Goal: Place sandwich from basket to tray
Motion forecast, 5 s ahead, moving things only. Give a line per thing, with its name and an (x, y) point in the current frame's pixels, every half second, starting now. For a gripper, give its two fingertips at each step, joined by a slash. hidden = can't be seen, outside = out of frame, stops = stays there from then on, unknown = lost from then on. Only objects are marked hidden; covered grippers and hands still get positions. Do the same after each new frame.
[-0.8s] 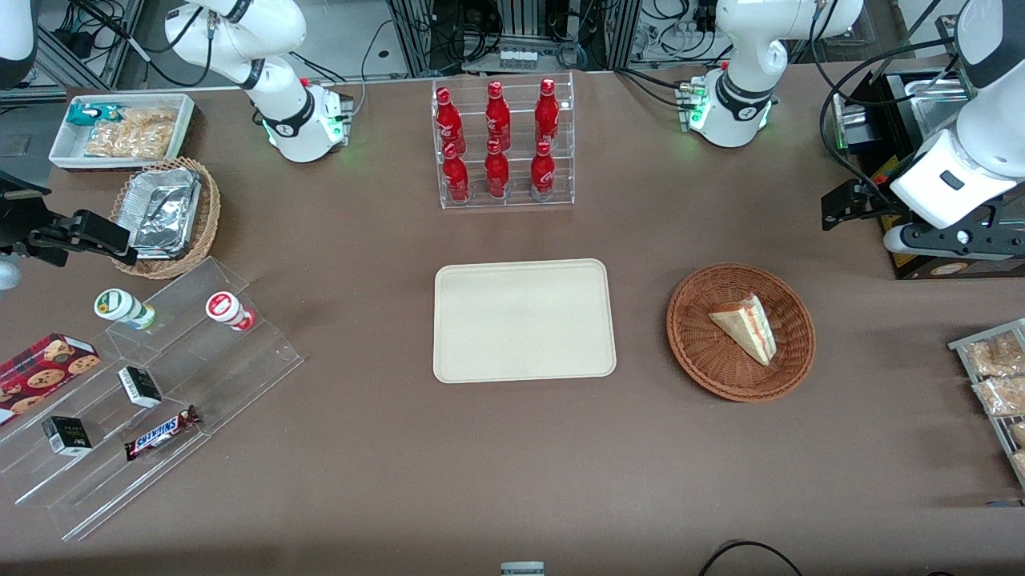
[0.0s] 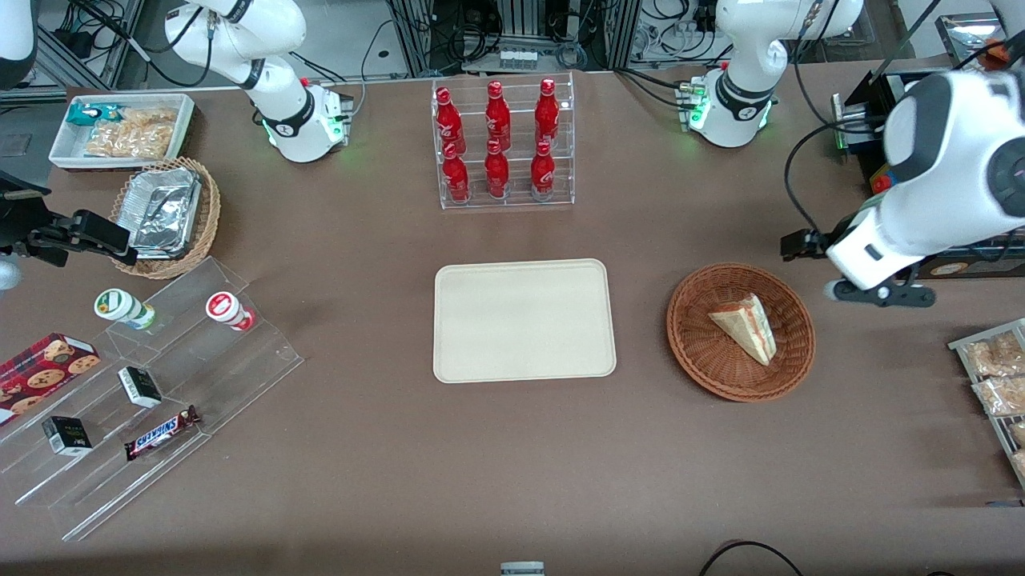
triangular sandwich: (746, 326) (746, 326) (746, 326) (746, 326) (746, 326) (749, 324) (725, 319) (653, 328) (566, 327) (538, 322) (527, 316)
gripper: (788, 255)/(844, 260) (747, 284)/(794, 285) (746, 307)/(782, 284) (737, 323)/(765, 293) (733, 328)/(756, 297) (742, 314)/(748, 305) (738, 299)/(748, 294) (653, 303)/(660, 302) (560, 307)/(567, 306) (530, 299)/(537, 298) (524, 296)/(530, 294)

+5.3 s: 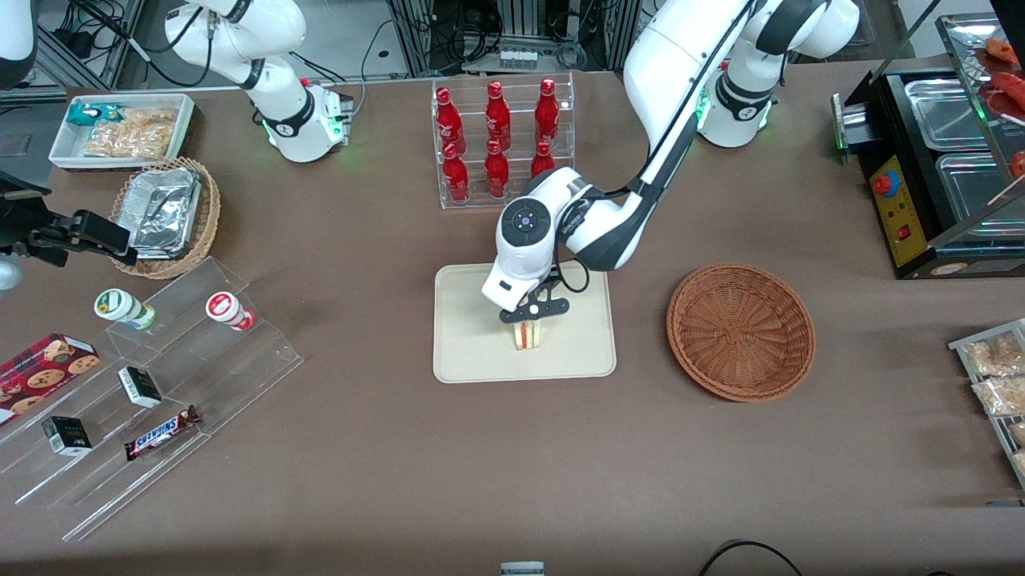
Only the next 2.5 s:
gripper: (515, 297)/(535, 293) (500, 299)/(545, 290) (581, 304)/(628, 286) (685, 296)/(736, 280) (777, 257)/(833, 250) (828, 226)/(889, 225)

